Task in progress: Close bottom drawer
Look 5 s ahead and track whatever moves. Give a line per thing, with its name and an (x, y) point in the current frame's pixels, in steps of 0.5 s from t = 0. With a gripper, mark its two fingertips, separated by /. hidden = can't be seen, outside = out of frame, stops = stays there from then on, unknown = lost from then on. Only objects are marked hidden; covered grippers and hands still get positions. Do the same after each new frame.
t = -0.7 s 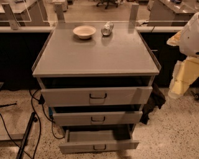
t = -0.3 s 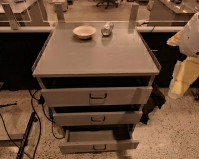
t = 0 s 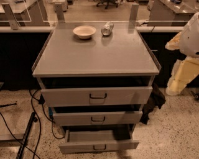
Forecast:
robot gripper: (166, 47)/(169, 93) (164, 73)/(164, 92) (158, 94)/(158, 97) (150, 107)/(150, 110) (148, 117)/(148, 120) (149, 125)/(149, 128) (148, 135)/(149, 138) (143, 143)/(144, 146) (141, 146)/(141, 149) (139, 148)/(139, 151) (133, 149)/(133, 152)

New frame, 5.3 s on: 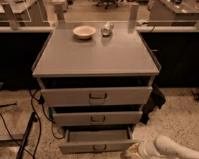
gray drawer with black handle: (99, 141) (99, 141) (99, 141) (99, 141) (99, 141) (99, 140) (99, 137) (99, 134) (99, 132) (98, 130) (98, 130)
robot gripper: (128, 150)/(128, 152) (122, 150)/(123, 152) (120, 150)/(121, 152) (120, 149)/(120, 151) (119, 148)/(119, 149) (118, 146)/(118, 148) (116, 143)/(116, 145) (116, 141)/(116, 142) (115, 138)/(115, 140) (114, 136)/(114, 138) (114, 136)/(114, 138)

